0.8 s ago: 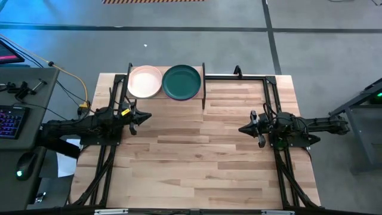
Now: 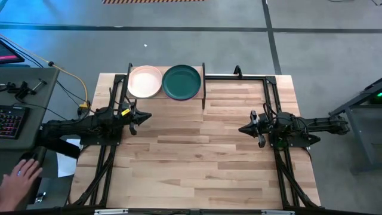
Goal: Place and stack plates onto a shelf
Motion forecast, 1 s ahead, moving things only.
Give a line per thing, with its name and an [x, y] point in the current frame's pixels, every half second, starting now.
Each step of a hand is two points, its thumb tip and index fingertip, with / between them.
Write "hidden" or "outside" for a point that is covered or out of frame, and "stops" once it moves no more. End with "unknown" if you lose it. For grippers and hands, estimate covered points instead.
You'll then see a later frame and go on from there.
human hand: [5, 175]/[24, 160] [10, 172]/[22, 157] [12, 168]/[22, 156]

